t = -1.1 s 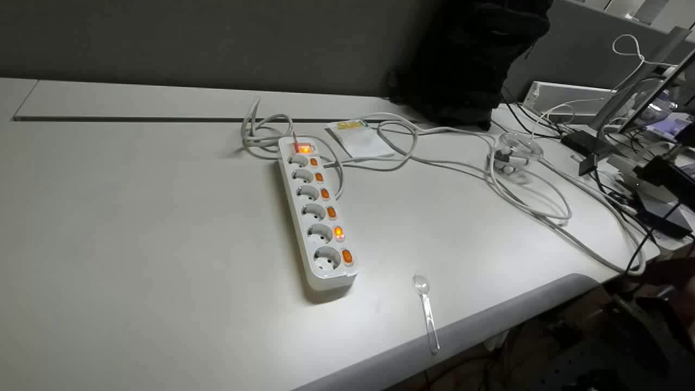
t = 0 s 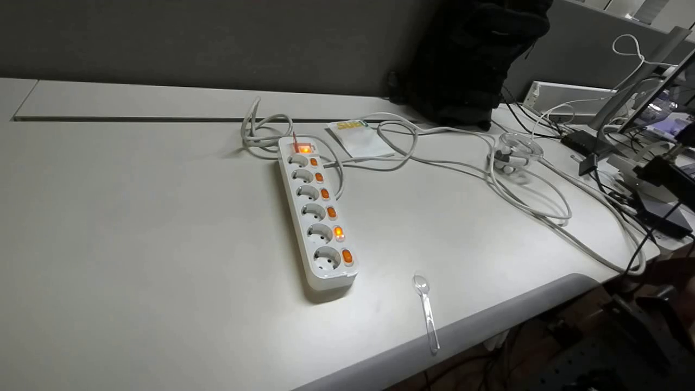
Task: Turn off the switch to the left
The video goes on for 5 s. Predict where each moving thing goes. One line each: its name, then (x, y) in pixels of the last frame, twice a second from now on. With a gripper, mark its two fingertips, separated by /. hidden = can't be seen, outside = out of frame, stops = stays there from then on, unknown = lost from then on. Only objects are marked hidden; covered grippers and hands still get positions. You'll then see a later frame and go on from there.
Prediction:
gripper: outside outside (619, 171)/(603, 177) (536, 160)/(533, 161) (470, 180)/(470, 180) (421, 237)/(421, 238) (417, 235)/(417, 235) (388, 221)/(387, 221) (380, 217)/(380, 218) (366, 227)/(365, 227) (342, 235)/(342, 235)

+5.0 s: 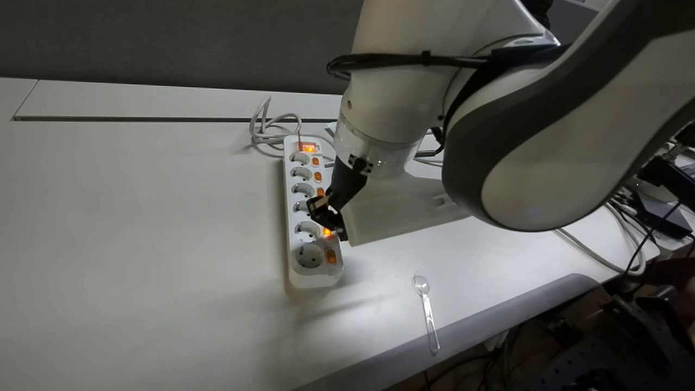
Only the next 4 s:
gripper: (342, 235)/(342, 235) (329, 227)/(328, 227) (326, 217)/(325, 217) (316, 225)/(316, 225) (325, 224)/(325, 224) (323, 229)/(322, 229) stops

